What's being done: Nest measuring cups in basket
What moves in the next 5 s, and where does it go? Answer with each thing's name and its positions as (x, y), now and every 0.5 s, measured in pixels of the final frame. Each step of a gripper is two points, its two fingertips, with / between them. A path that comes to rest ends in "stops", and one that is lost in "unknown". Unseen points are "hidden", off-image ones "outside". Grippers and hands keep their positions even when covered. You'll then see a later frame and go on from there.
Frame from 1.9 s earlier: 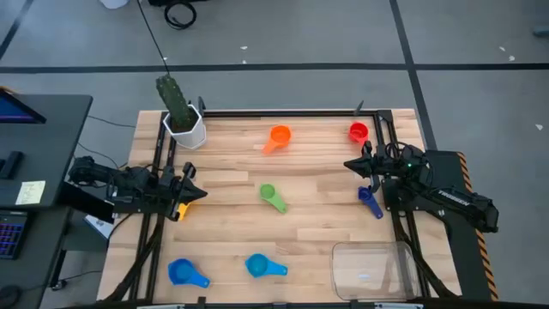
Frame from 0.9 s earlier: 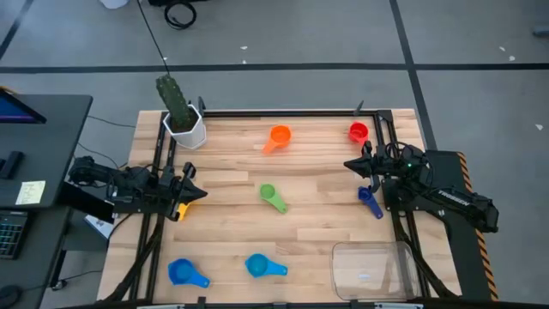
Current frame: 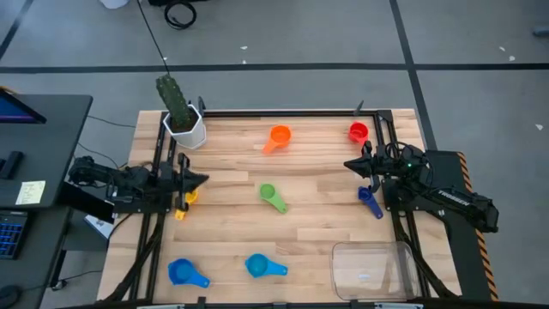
robot's left gripper: (209, 176)/(209, 177) (207, 169)/(207, 169) (207, 169)/(207, 170) (195, 153)/(195, 153) (199, 154)/(199, 154) (189, 162)/(189, 163) stops
robot's right gripper: (344, 163)/(344, 163) (344, 163)/(344, 162) (345, 159)/(345, 158) (354, 147)/(354, 146) (356, 136)/(357, 135) (347, 132)/(347, 132) (327, 133)/(328, 130) (293, 133)/(293, 124) (280, 143)/(280, 135) stops

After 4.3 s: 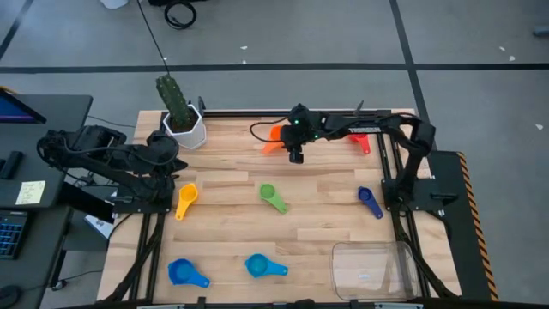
orange measuring cup: (278, 138) (277, 138) (277, 141) (278, 148) (278, 155) stops
robot's left gripper: (188, 165)/(188, 166) (188, 165)/(188, 166) (189, 165)/(189, 166) (189, 165)/(189, 166) (189, 165)/(189, 166) (189, 165)/(189, 166) (194, 165)/(194, 166) (195, 177)/(195, 177) (191, 204)/(191, 204) (182, 236)/(182, 236) (190, 254)/(192, 255)
robot's right gripper: (281, 148)/(281, 140) (282, 146)/(282, 138) (284, 148)/(283, 141) (284, 153)/(284, 152) (284, 168)/(284, 167) (284, 167)/(283, 162) (289, 143)/(289, 137) (302, 127)/(304, 120) (310, 132)/(311, 125) (326, 133)/(327, 125) (333, 131)/(334, 122)

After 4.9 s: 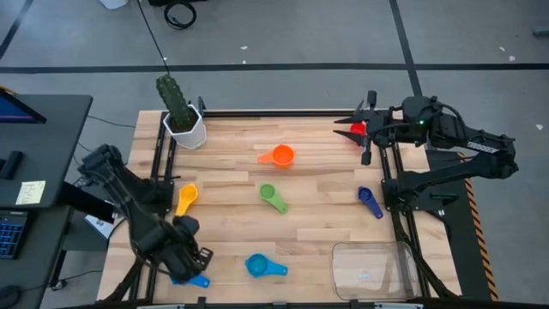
large blue measuring cup: (186, 273) hidden hidden (186, 274) (189, 274) (190, 273) (191, 273) (192, 270) (197, 258) (215, 213) (237, 180)
robot's left gripper: (190, 253)/(191, 253) (182, 266)/(189, 268) (189, 275)/(198, 275) (193, 269)/(202, 270) (187, 280)/(196, 282) (179, 287)/(188, 289) (184, 284)/(193, 286) (190, 280)/(195, 282) (195, 274)/(196, 275) (211, 227)/(212, 228) (231, 177)/(231, 178)
robot's right gripper: (333, 131)/(334, 123) (333, 124)/(335, 115) (334, 122)/(335, 114) (334, 121)/(335, 112) (334, 121)/(335, 112) (335, 117)/(336, 109) stops

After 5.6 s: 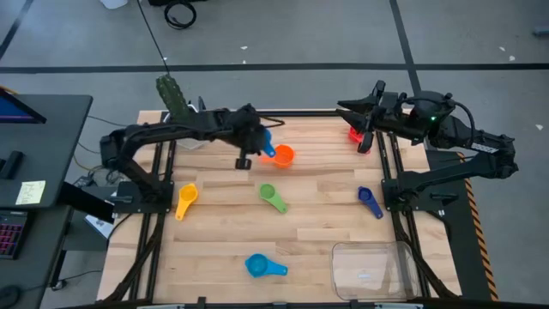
large blue measuring cup: (263, 140) (284, 148) (283, 155) (282, 156) (282, 155) (282, 155) (283, 154) stops
robot's left gripper: (263, 149)/(262, 150) (283, 155)/(283, 156) (278, 161)/(278, 162) (275, 160)/(275, 160) (277, 160)/(275, 163) (278, 157)/(275, 161) (277, 152)/(274, 156) (272, 142)/(270, 146) (253, 126)/(254, 130) (254, 133)/(255, 136) (255, 136)/(256, 137)
robot's right gripper: (336, 110)/(338, 102) (334, 110)/(337, 103) (334, 110)/(337, 103) (334, 110)/(337, 103) (334, 110)/(337, 103) (334, 110)/(337, 103) (335, 110)/(337, 102) (332, 112)/(335, 106) (308, 133)/(311, 129) (302, 139)/(303, 139) (308, 151)/(308, 151)

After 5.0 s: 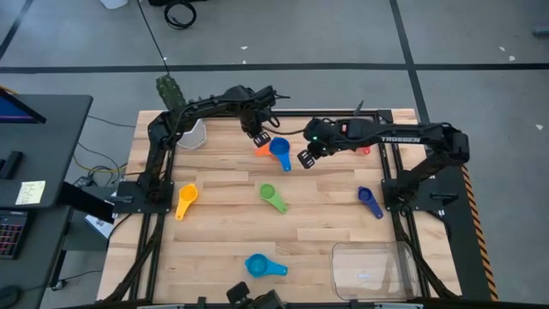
robot's left gripper: (255, 136)/(256, 137) (255, 140)/(255, 140) (257, 150)/(257, 150) (261, 159)/(261, 159) (261, 159)/(261, 159) (260, 159)/(260, 159) (265, 164)/(265, 164) (271, 166)/(271, 166) (272, 165)/(272, 165) (259, 158)/(259, 159) (253, 153)/(254, 153)
robot's right gripper: (308, 151)/(308, 151) (305, 163)/(305, 163) (296, 167)/(296, 167) (287, 170)/(287, 170) (293, 154)/(293, 154) (297, 155)/(297, 155) (292, 162)/(292, 162) (287, 164)/(287, 164) (284, 164)/(284, 164) (297, 154)/(297, 154) (325, 145)/(326, 144)

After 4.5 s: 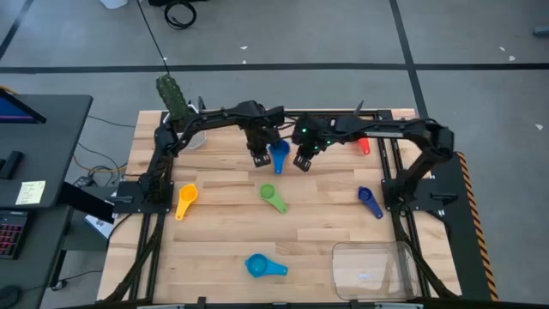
red measuring cup: (360, 136) (360, 136) (360, 136) (360, 136) (360, 136) (360, 136) (360, 136) (360, 136) (360, 135) (358, 135) (347, 143)
robot's left gripper: (259, 158)/(259, 159) (253, 153)/(254, 153) (251, 152)/(251, 153) (251, 153)/(251, 153) (251, 153)/(251, 153) (251, 153)/(251, 153) (251, 153)/(251, 153) (251, 153)/(251, 153) (251, 153)/(251, 153) (251, 153)/(251, 153) (247, 146)/(248, 146)
robot's right gripper: (297, 154)/(297, 154) (325, 145)/(326, 144) (340, 135)/(345, 130) (349, 134)/(355, 130) (352, 139)/(357, 135) (351, 140)/(357, 135) (347, 141)/(353, 137) (349, 139)/(353, 136) (349, 140)/(352, 137) (352, 136)/(352, 136) (354, 138)/(354, 137)

